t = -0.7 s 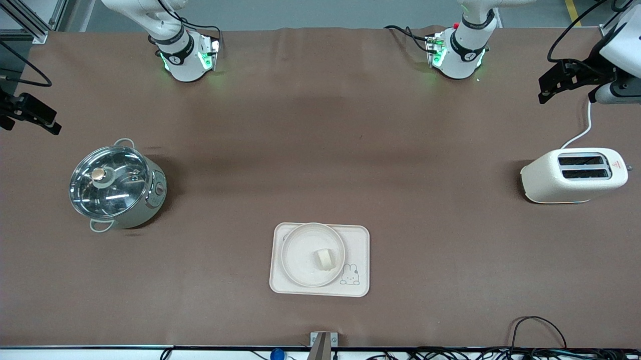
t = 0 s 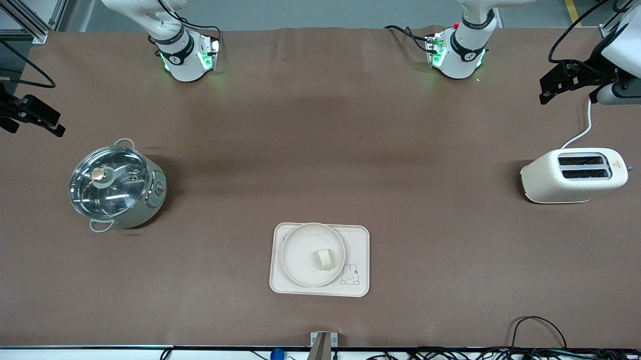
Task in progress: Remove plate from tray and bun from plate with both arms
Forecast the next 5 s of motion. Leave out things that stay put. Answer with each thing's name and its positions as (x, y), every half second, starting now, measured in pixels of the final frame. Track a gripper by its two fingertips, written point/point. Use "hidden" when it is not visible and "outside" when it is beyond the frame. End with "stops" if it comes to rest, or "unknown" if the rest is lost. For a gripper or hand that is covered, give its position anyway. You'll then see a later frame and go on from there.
round white plate: (312, 255) (312, 255) (312, 255) (312, 255) (312, 255) (312, 255) (313, 255) (318, 252) (321, 240) (319, 215) (324, 192)
small white bun: (324, 259) (324, 259) (324, 259) (324, 259) (324, 259) (324, 259) (325, 259) (330, 256) (333, 245) (331, 220) (336, 196)
robot's left gripper: (543, 101)/(589, 100) (543, 104)/(588, 103) (542, 105)/(588, 104) (541, 107)/(586, 106) (537, 108)/(583, 107) (538, 108)/(583, 108) (540, 108)/(585, 108) (540, 108)/(585, 108) (536, 112)/(581, 111) (523, 129)/(565, 130) (448, 159)/(483, 153)
robot's right gripper: (19, 130)/(61, 133) (105, 172)/(142, 169) (219, 213)/(249, 215) (255, 250)/(281, 255) (266, 260)/(286, 263) (276, 256)/(291, 257) (283, 255)/(287, 255) (287, 256)/(288, 256) (290, 243)/(292, 243) (285, 221)/(286, 220) (297, 193)/(298, 192)

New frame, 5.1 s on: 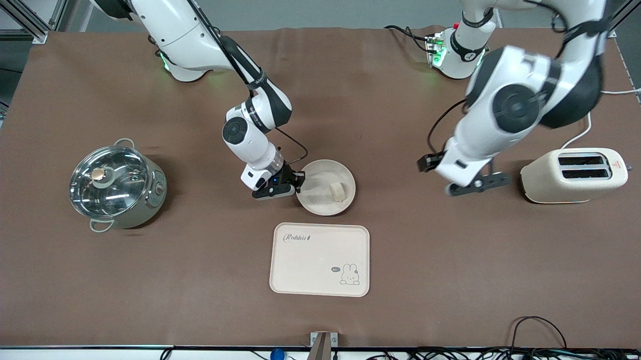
small white bun: (338, 191) hidden hidden hidden hidden hidden hidden (460, 232) stops
robot's left gripper: (426, 169)/(459, 161) (368, 196)/(394, 182) (332, 197)/(353, 182) (327, 195)/(343, 184) (331, 194)/(336, 190) (381, 210)/(384, 207) (464, 233)/(468, 229) (456, 242)/(470, 231) (498, 227)/(527, 210) (547, 137)/(592, 132) (540, 103)/(586, 104)
robot's right gripper: (297, 191)/(298, 191) (294, 192)/(301, 190) (274, 204)/(298, 204) (214, 228)/(240, 224) (158, 220)/(190, 215) (69, 194)/(107, 194) (16, 137)/(58, 141) (20, 126)/(62, 130) (18, 128)/(60, 132) (29, 129)/(71, 131) (32, 129)/(74, 131)

